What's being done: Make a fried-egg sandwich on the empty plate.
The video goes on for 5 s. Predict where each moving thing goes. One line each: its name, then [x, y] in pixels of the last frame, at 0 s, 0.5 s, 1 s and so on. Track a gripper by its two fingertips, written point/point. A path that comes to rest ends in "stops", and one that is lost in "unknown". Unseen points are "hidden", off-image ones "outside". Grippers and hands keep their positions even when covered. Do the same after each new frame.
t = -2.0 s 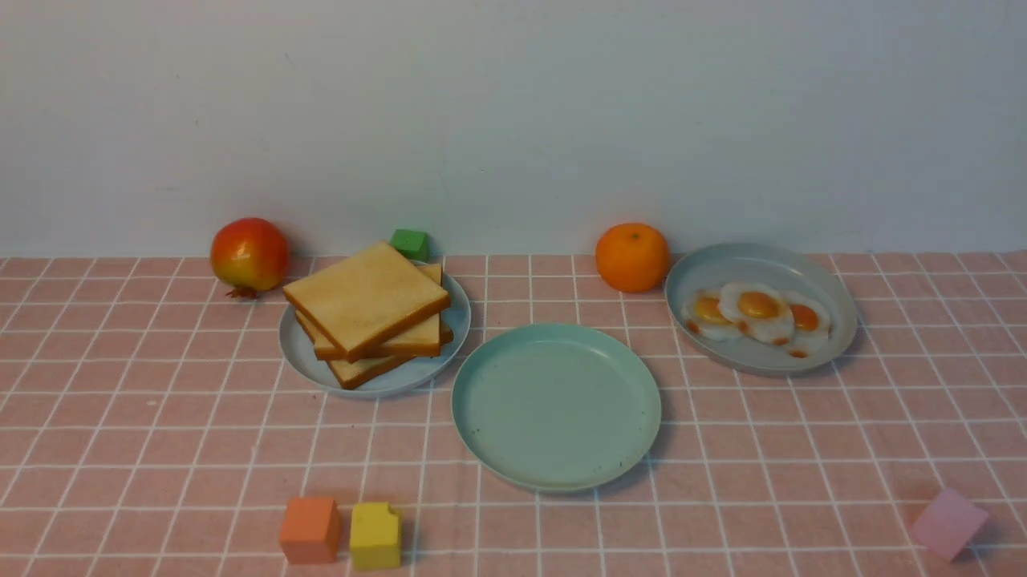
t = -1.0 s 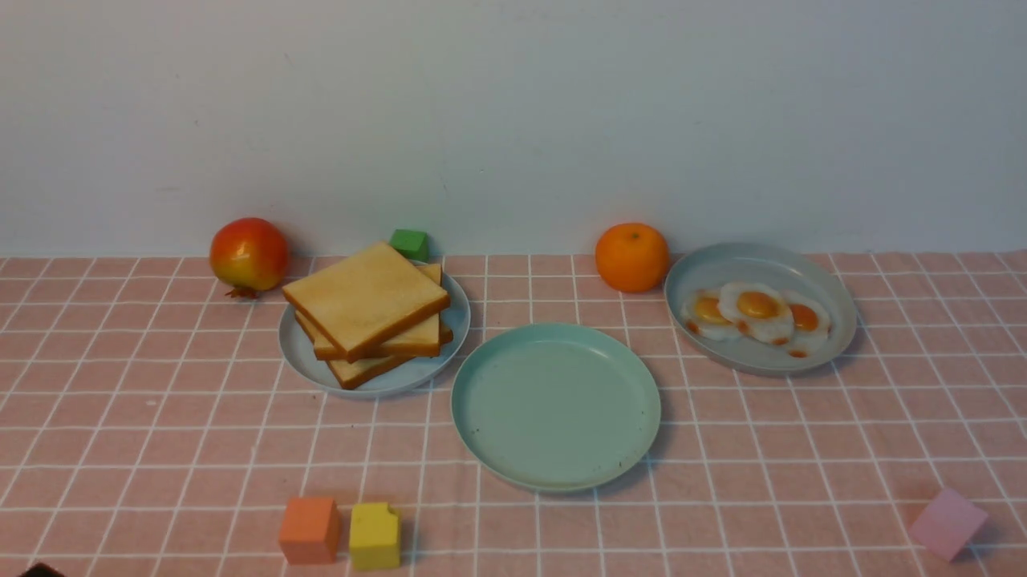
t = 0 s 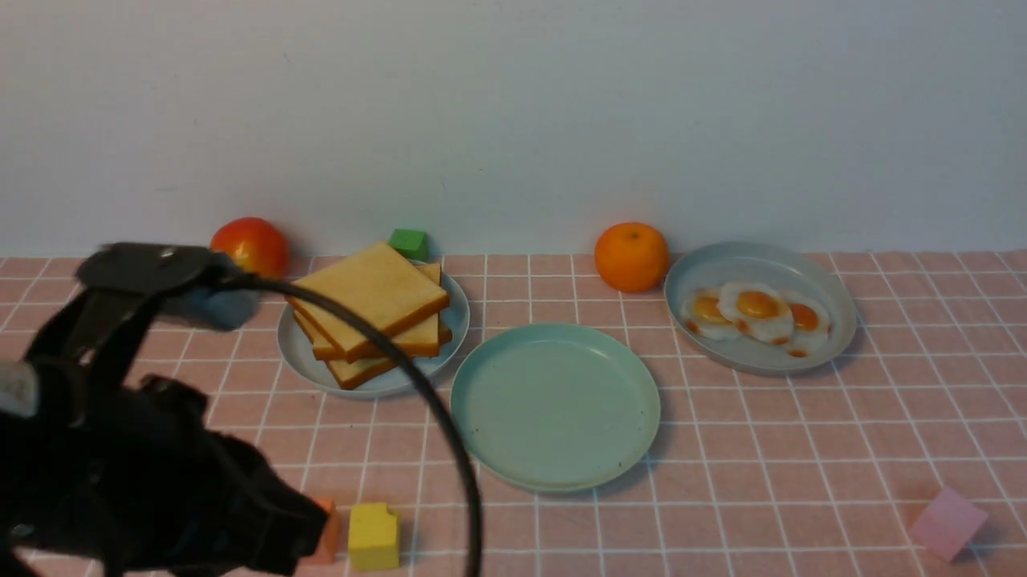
toast slice: [366, 300] [366, 300] [365, 300] [364, 300] [375, 295] [435, 270] [525, 355] [552, 393] [559, 407] stops
robot's left gripper: [309, 531]/[311, 532] [393, 458]/[395, 459] [386, 319]/[387, 320] [389, 291]/[426, 310] [384, 306]/[410, 326] [394, 285]/[398, 288] [597, 379]/[601, 385] [596, 393]/[608, 407] [579, 292]/[623, 318] [445, 436]/[447, 438] [241, 502]/[243, 504]
robot's right gripper: outside outside outside outside outside outside outside outside outside [877, 402]/[888, 394] [740, 361]/[773, 341]

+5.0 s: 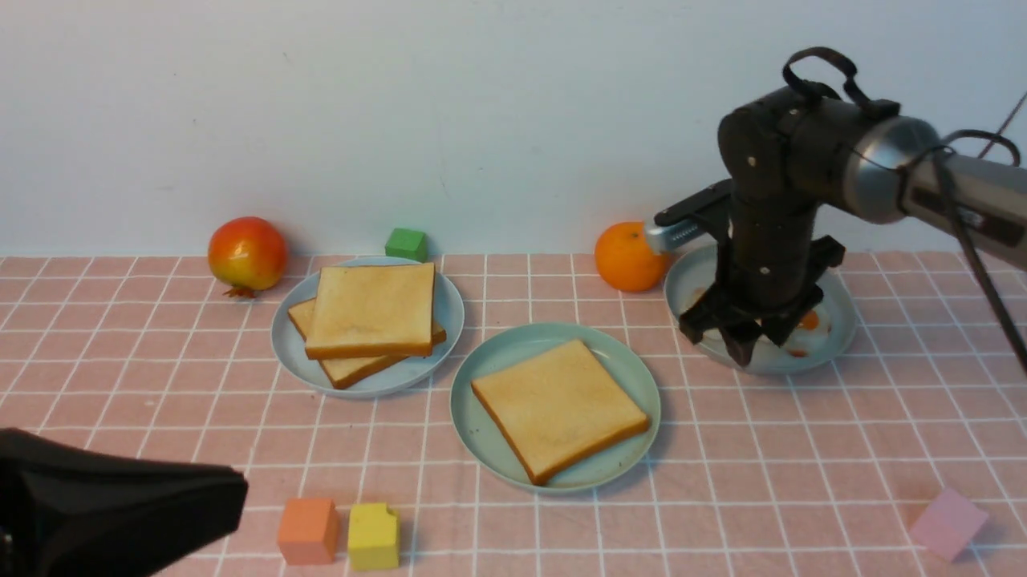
fried egg: hidden [756, 311] [756, 311] [756, 310] [760, 304] [765, 292] hidden hidden hidden hidden hidden
robot's left gripper: [241, 502]/[243, 504] [135, 440]/[137, 441] [211, 425]/[213, 426] [220, 435]/[222, 436] [222, 437]/[224, 438] [226, 442]/[228, 442] [226, 442]/[229, 443] [225, 448]/[226, 448] [224, 453]/[226, 454] [223, 461]/[226, 462] [221, 469]/[223, 470]
robot's right gripper: [740, 361]/[773, 341] [776, 320]/[814, 299] [756, 341]/[794, 311] [755, 349]/[788, 314] [766, 339]/[780, 322] [770, 317]/[777, 310] [790, 281]/[797, 273] [627, 380]/[634, 369] [582, 399]/[588, 388] [588, 413]/[593, 402] [571, 436]/[597, 393]

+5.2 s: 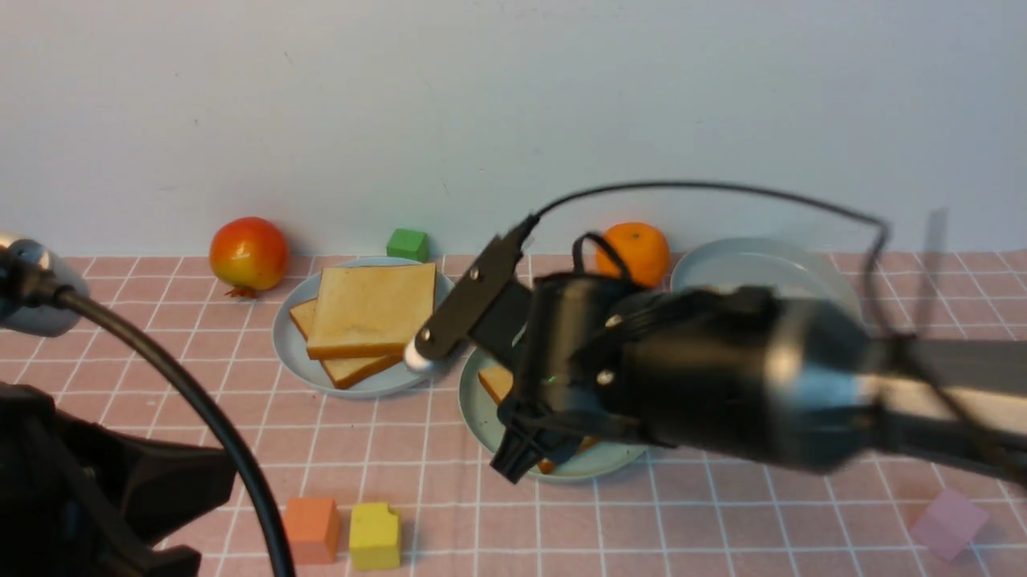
toast slice: [372, 311] [372, 311] [372, 311] [373, 310] [375, 309] [395, 294] [486, 273] [562, 376] stops
robot's left gripper: [224, 475]/[226, 475] [343, 387]/[345, 388] [372, 344]/[373, 345] [342, 337]/[348, 348] [353, 334]/[361, 366] [363, 339]/[364, 343] [495, 302]/[498, 305] [563, 401]/[566, 404] [563, 400]/[569, 408] [555, 394]/[585, 425] [499, 285]/[500, 286]
robot's right gripper: [549, 412]/[587, 356] [915, 366]/[915, 366] [1015, 431]/[1018, 429] [1020, 441]/[1024, 437] [1019, 441]/[1025, 437] [1011, 457]/[1019, 451] outside outside outside outside outside

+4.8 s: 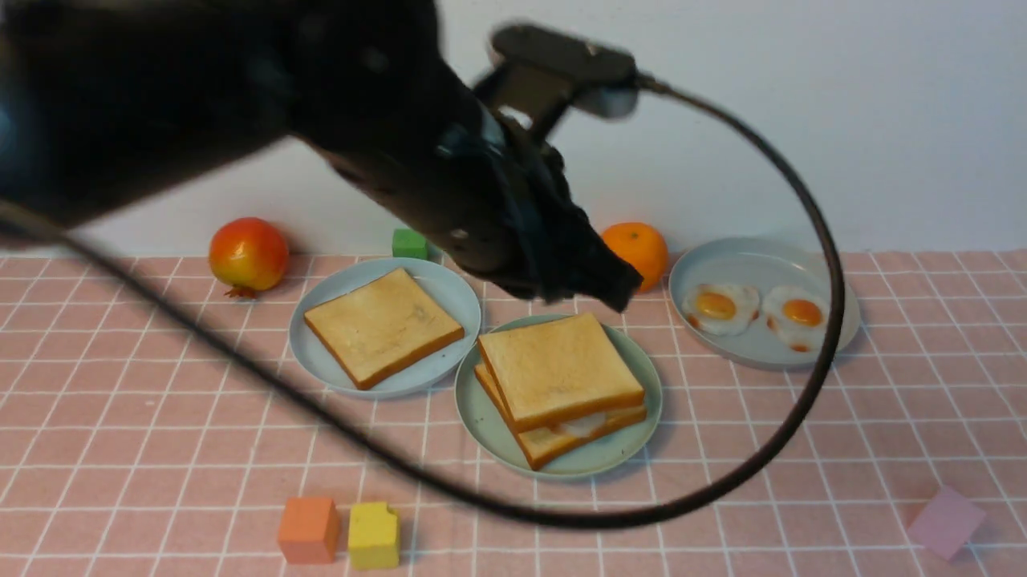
robot's left gripper: [574, 284]/[579, 287] [335, 480]/[337, 481] outside outside outside outside outside outside outside outside outside

